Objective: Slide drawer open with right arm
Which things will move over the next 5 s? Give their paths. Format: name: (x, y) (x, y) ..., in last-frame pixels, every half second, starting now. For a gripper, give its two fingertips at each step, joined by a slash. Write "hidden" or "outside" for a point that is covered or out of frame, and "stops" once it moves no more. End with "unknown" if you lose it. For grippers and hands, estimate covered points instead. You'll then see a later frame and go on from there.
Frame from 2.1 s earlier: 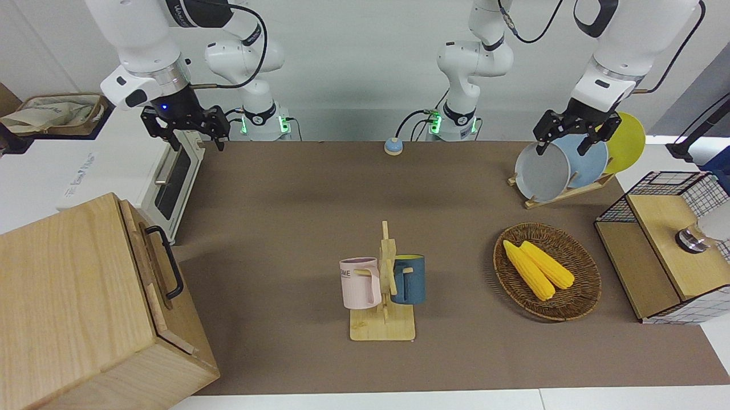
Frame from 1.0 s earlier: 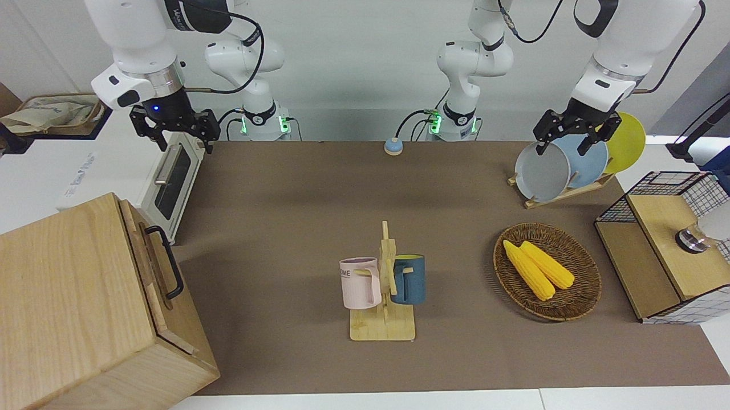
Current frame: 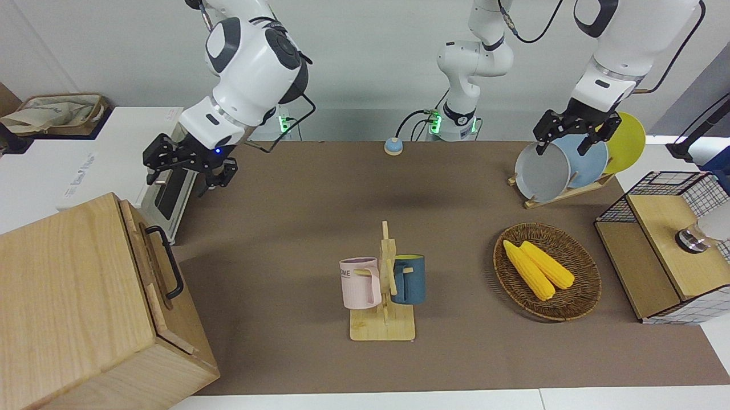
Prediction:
wooden drawer with black handle: (100, 301) (100, 301) (100, 301) (100, 301) (100, 301) (101, 300) (109, 297) (127, 289) (145, 280) (164, 272) (180, 264)
left gripper: (149, 183)/(201, 195) (159, 207)/(199, 223) (168, 230)/(198, 250) (172, 246)/(195, 269) (163, 250)/(183, 270) (160, 256)/(174, 268) (172, 256)/(179, 263) (193, 248)/(199, 253) (214, 239)/(220, 244) (236, 230)/(241, 235) (254, 222)/(259, 228)

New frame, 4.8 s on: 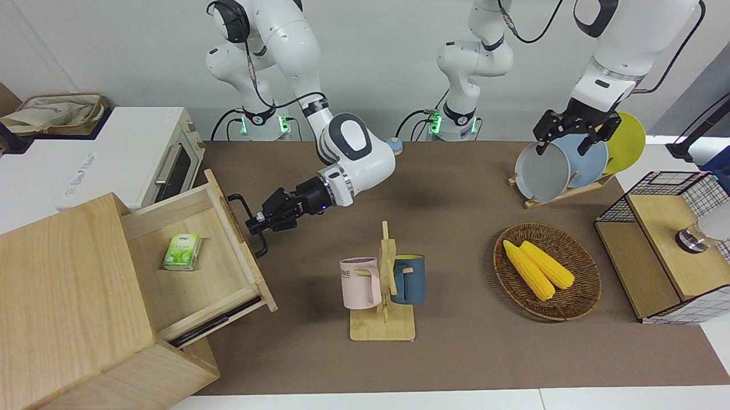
wooden drawer with black handle: (175, 266) (187, 260) (200, 254) (212, 248) stops
small green packet: (182, 252) (197, 245) (211, 238) (225, 232) stops
left gripper: (249, 224)/(253, 230) (262, 218)/(267, 224) (276, 212)/(280, 218) (289, 206)/(294, 213) (295, 201)/(302, 219) (299, 196)/(309, 221) (301, 190)/(318, 215) (292, 170)/(321, 191) (281, 163)/(315, 182) (229, 145)/(271, 156) (191, 136)/(239, 141)

